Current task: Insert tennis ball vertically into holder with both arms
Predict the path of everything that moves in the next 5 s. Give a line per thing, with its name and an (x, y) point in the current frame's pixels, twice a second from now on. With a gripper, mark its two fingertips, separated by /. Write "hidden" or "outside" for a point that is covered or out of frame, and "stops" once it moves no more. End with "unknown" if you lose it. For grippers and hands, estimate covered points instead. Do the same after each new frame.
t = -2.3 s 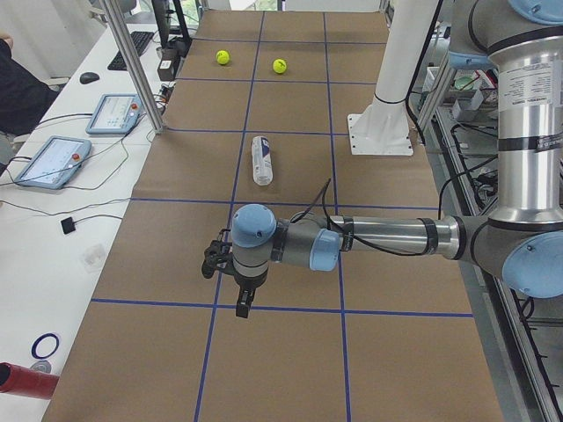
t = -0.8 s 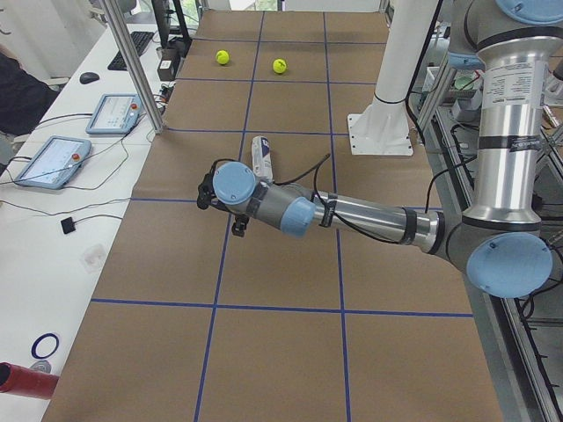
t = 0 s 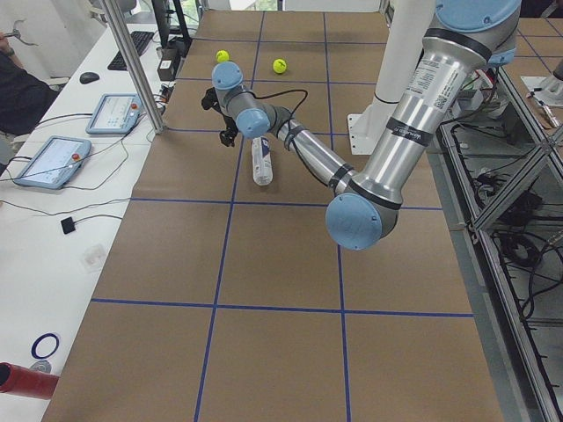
robot's left gripper: (232, 146)/(247, 129) (236, 128)/(254, 119) (246, 122)/(264, 120) (250, 124)/(270, 127) (253, 132)/(273, 134) (253, 135)/(272, 138) (252, 139)/(271, 142) stops

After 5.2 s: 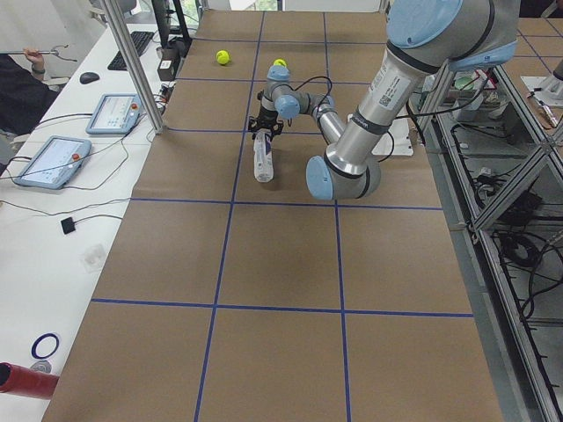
clear tennis ball can: (263, 156) (260, 129) (257, 108) (255, 105) (254, 107) (254, 113) (254, 118) (256, 121) (259, 120) (260, 122) (261, 124)
robot's left gripper: (254, 139)/(270, 141) (248, 109)/(264, 111) (241, 78)/(257, 77) (239, 77)/(254, 71) (235, 93)/(249, 84) (241, 106)/(255, 97) (243, 106)/(257, 97) (245, 106)/(259, 97) (247, 107)/(261, 98) stops

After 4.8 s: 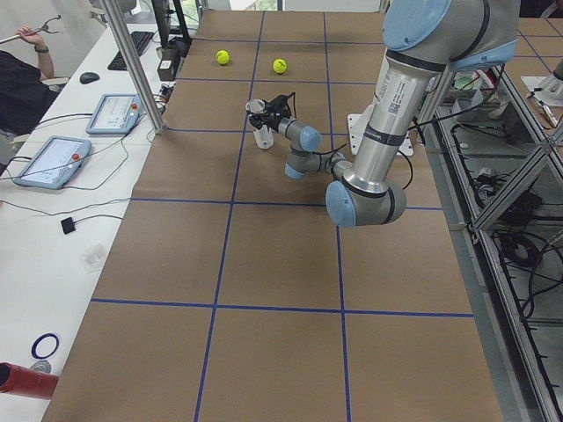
robot's left gripper: (249, 112)/(262, 103) (248, 108)/(263, 98) (248, 108)/(264, 96) (249, 102)/(266, 91) (252, 96)/(269, 84) (256, 107)/(275, 97) (258, 131)/(276, 120) (260, 139)/(277, 128) stops
robot's right gripper: (277, 1)/outside (277, 1)/outside (277, 1)/outside (277, 1)/outside (276, 0)/outside outside (273, 7)/(274, 1) (270, 23)/(273, 16) (272, 37)/(274, 30) (274, 47)/(274, 39) (273, 56)/(273, 47)

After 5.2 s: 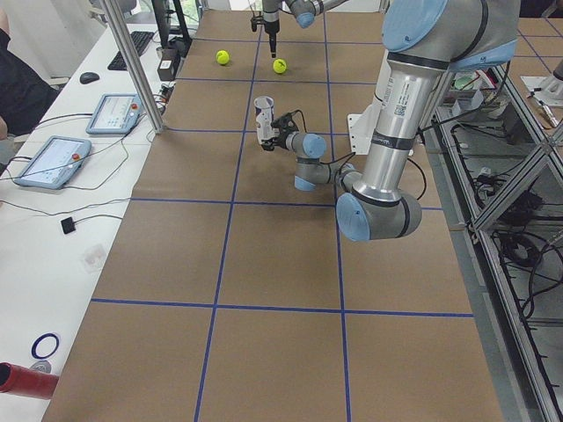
yellow tennis ball: (280, 66) (280, 66) (280, 66) (279, 65) (273, 61) (268, 56) (262, 52) (260, 51) stops
robot's right gripper: (274, 58)/(274, 49) (278, 65)/(278, 55) (280, 70)/(279, 59) (279, 71)/(278, 61) (278, 70)/(277, 63) (270, 60)/(269, 53) (261, 55)/(260, 50) (259, 52)/(258, 47) stops

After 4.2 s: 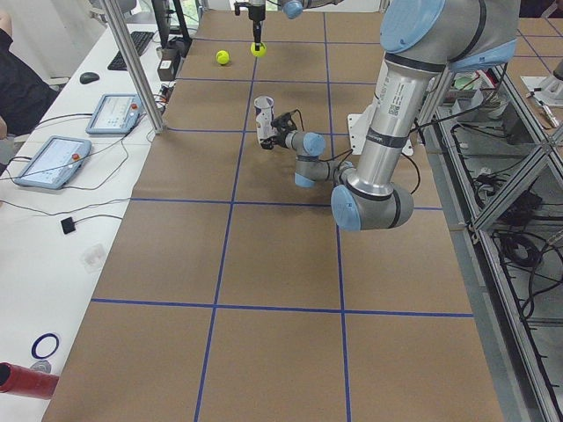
yellow tennis ball: (258, 49) (257, 49) (257, 48) (256, 49) (256, 50) (257, 52) (257, 54) (259, 59) (260, 63) (259, 72) (258, 82)
robot's left gripper: (261, 139)/(277, 129) (263, 136)/(278, 126) (261, 135)/(276, 125) (260, 134)/(275, 124) (259, 133)/(273, 123) (258, 134)/(272, 124) (257, 131)/(271, 122) stops
robot's right gripper: (257, 52)/(256, 47) (256, 52)/(256, 47) (256, 51)/(255, 47) (255, 51)/(254, 47) (255, 53)/(255, 50) (254, 54)/(255, 52) (255, 53)/(255, 51) (255, 53)/(255, 52) (256, 59)/(258, 59) (257, 77)/(259, 76) (254, 83)/(256, 82)

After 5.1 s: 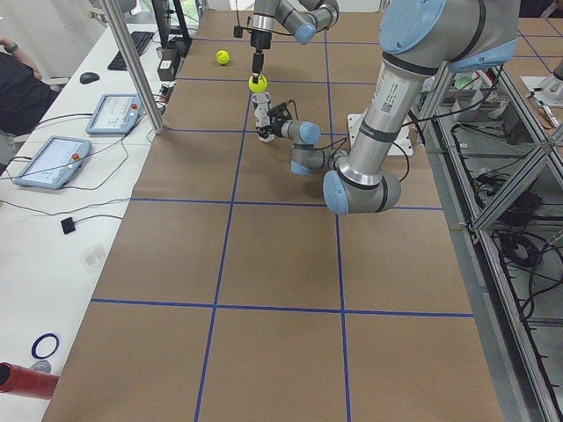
yellow tennis ball: (258, 84) (258, 88) (259, 93) (260, 98) (261, 107) (262, 116) (263, 122) stops
robot's right gripper: (254, 85)/(256, 83) (253, 89)/(255, 87) (254, 87)/(256, 84) (254, 84)/(256, 82) (253, 85)/(254, 85) (254, 92)/(254, 92) (254, 92)/(254, 92) (232, 63)/(232, 63) (222, 39)/(223, 33) (223, 43)/(221, 34) (226, 49)/(223, 40)

